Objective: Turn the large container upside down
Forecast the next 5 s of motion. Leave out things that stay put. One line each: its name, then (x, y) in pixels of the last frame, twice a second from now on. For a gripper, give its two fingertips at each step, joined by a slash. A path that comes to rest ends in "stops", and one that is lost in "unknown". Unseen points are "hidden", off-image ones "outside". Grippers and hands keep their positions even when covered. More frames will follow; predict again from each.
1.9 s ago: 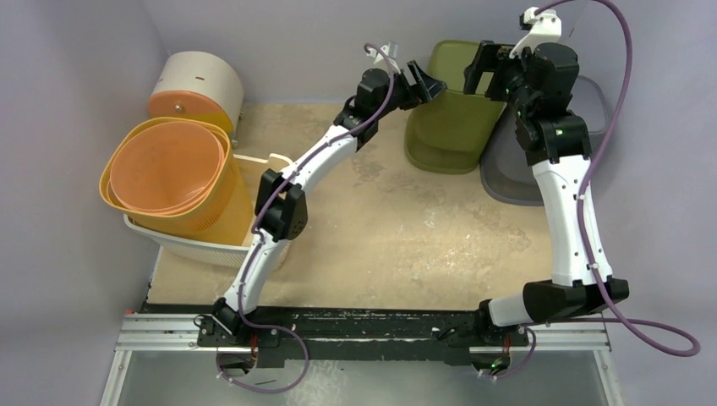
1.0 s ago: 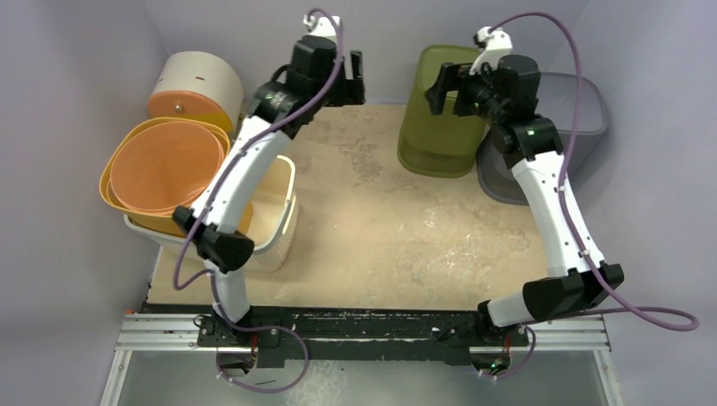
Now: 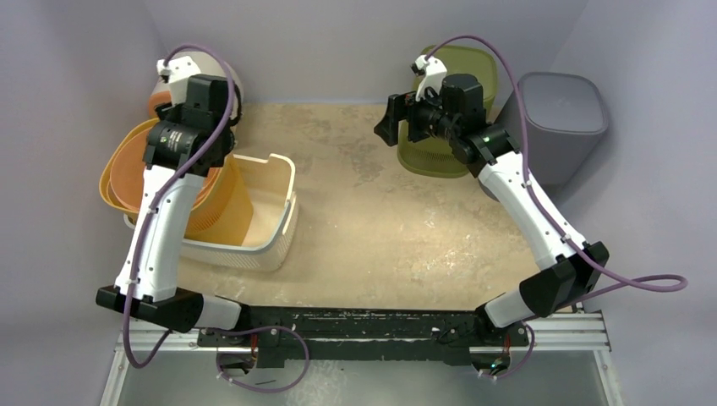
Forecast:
orange bucket: (173, 176) (173, 176) (173, 176) (172, 176) (153, 169) (141, 128) (195, 63) (294, 64) (377, 134) (445, 172) (456, 184)
robot's left gripper: (182, 139)/(208, 130) (194, 141)/(217, 131) (200, 152)/(220, 143) (215, 143)/(218, 141) (198, 137)/(200, 136) (156, 94)/(159, 93) (154, 4)/(155, 2) (241, 13)/(241, 12) (371, 108)/(371, 106) (410, 136)/(410, 135) (431, 174)/(431, 173)
robot's right gripper: (376, 128)/(406, 118) (376, 128)/(406, 119) (375, 131)/(405, 121) (375, 131)/(405, 122) (375, 126)/(405, 116) (380, 108)/(413, 100) (423, 60)/(461, 62) outside/(510, 5) outside/(505, 4) (474, 2)/(515, 7) (476, 9)/(516, 14)

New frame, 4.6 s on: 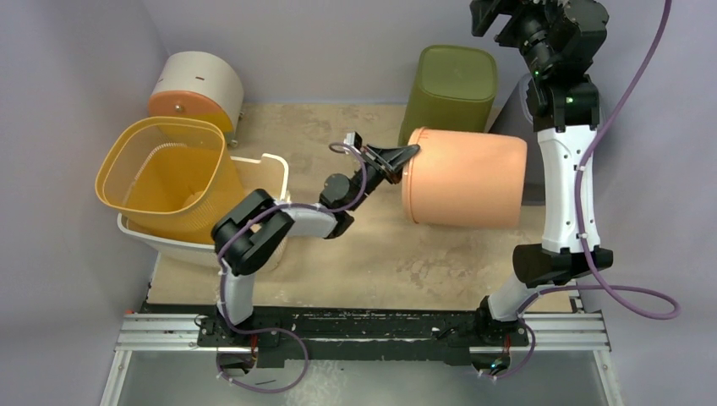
orange bucket: (464, 178) (453, 186) (445, 195) (440, 207) (433, 211) (432, 211) (457, 213) (513, 221) (530, 223) stops
robot's left gripper: (419, 147)/(418, 146) (427, 173)/(427, 172) (392, 179)/(391, 176) (392, 202)/(391, 195) (378, 202)/(390, 193) (339, 218)/(359, 220) (381, 214)/(400, 222) (461, 207)/(479, 214) (401, 189)/(424, 197) (342, 144)/(373, 151) (322, 145)/(354, 152)
robot's right gripper: (475, 1)/(516, 6) (474, 13)/(513, 18) (468, 24)/(505, 28) (465, 32)/(501, 36) (464, 37)/(499, 42) (463, 44)/(497, 49) (464, 43)/(498, 48) (470, 41)/(505, 46) (453, 97)/(486, 101) (421, 176)/(453, 176) (438, 212)/(471, 218)

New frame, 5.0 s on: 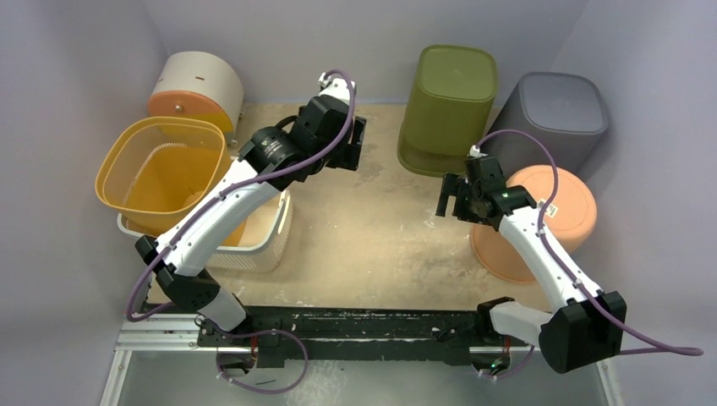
orange bucket: (533, 223) (563, 230) stops
yellow slatted bin: (175, 184) (175, 184) (175, 184) (175, 184) (176, 183) (180, 184) (194, 153) (278, 107) (367, 93) (414, 161) (443, 180)
large cream basket: (208, 211) (208, 211) (208, 211) (208, 211) (208, 211) (205, 212) (207, 200) (208, 193) stops
robot's left gripper: (320, 144)/(353, 152) (299, 139)/(335, 147) (229, 129)/(266, 127) (193, 155)/(227, 148) (219, 154)/(235, 150) (224, 151)/(226, 150) (190, 85)/(193, 83) (233, 54)/(234, 53) (292, 35)/(291, 34) (375, 137)/(375, 136) (394, 153)/(394, 152)
robot's right gripper: (440, 211)/(474, 218) (468, 200)/(502, 213) (412, 161)/(445, 164) (404, 167)/(436, 167) (404, 165)/(436, 165) (406, 164)/(438, 164) (407, 144)/(440, 144) (418, 98)/(455, 100) (450, 23)/(493, 31) (463, 12)/(509, 18) (459, 14)/(507, 13)

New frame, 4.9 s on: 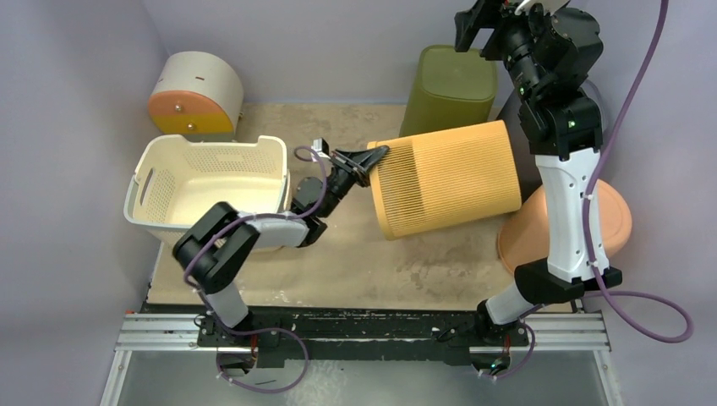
yellow slatted bin: (444, 179) (441, 184) (431, 185) (420, 191) (414, 211) (407, 221) (402, 222) (402, 222) (418, 215) (448, 201) (459, 196)
robot's left gripper: (388, 148)/(387, 147) (401, 160)/(400, 158) (366, 167)/(365, 166) (365, 196)/(362, 188) (368, 206)/(367, 198) (370, 204)/(376, 195) (347, 188)/(359, 184) (321, 223)/(333, 224) (354, 243)/(364, 243) (389, 214)/(399, 214) (387, 199)/(401, 200)
robot's right gripper: (460, 12)/(508, 13) (459, 15)/(508, 13) (451, 31)/(497, 27) (443, 42)/(488, 37) (437, 51)/(480, 45) (434, 62)/(475, 56) (435, 61)/(476, 55) (434, 72)/(474, 66) (436, 69)/(477, 64) (444, 69)/(486, 65) (445, 74)/(487, 70)

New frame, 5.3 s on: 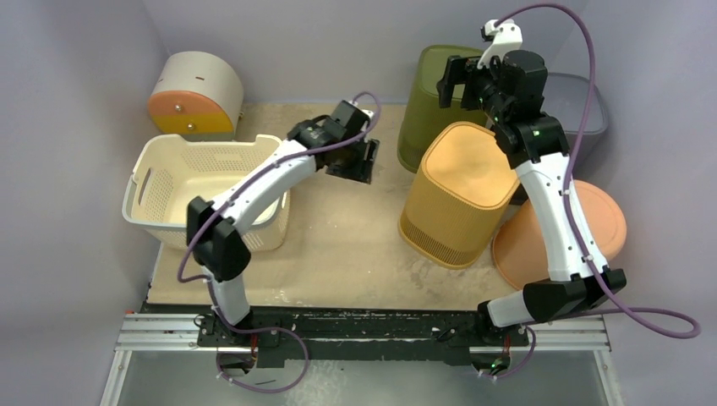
large cream basket: (208, 193) (208, 193) (208, 193) (208, 193) (219, 186) (251, 169) (323, 139) (339, 119) (333, 110) (322, 121) (317, 139)
robot's left gripper: (349, 176)/(369, 181) (268, 165)/(296, 173) (268, 178)/(295, 184) (280, 190)/(292, 192) (282, 193)/(285, 193) (304, 147)/(308, 146) (330, 111)/(332, 108) (318, 98)/(317, 96) (295, 100)/(293, 99) (277, 128)/(275, 127) (267, 164)/(263, 160)
robot's right gripper: (439, 83)/(479, 79) (434, 83)/(472, 79) (432, 84)/(470, 80) (432, 88)/(470, 84) (433, 90)/(470, 86) (437, 91)/(475, 89) (452, 83)/(493, 83) (457, 81)/(500, 81) (457, 81)/(500, 80) (457, 81)/(499, 80) (450, 84)/(492, 82)

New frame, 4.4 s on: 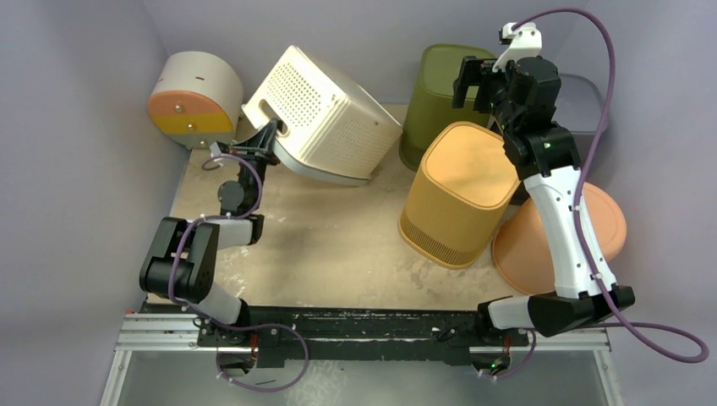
large cream basket: (323, 119) (318, 137) (319, 146) (322, 150) (325, 157) (321, 158) (311, 155) (299, 149) (305, 146) (309, 142) (309, 142)
robot's left gripper: (280, 121)/(277, 120) (266, 161)/(262, 157) (265, 171)/(261, 166) (262, 178)/(262, 170) (265, 189)/(266, 181) (267, 206)/(271, 198) (256, 211)/(265, 199) (239, 209)/(252, 196) (255, 205)/(260, 189) (240, 182)/(245, 166) (224, 169)/(232, 150)
robot's right gripper: (457, 81)/(500, 80) (450, 84)/(492, 82) (450, 85)/(491, 83) (449, 87)/(490, 85) (449, 88)/(490, 86) (449, 90)/(489, 88) (447, 90)/(488, 88) (440, 94)/(479, 91) (439, 98)/(477, 94) (439, 99)/(478, 95) (422, 96)/(458, 90)

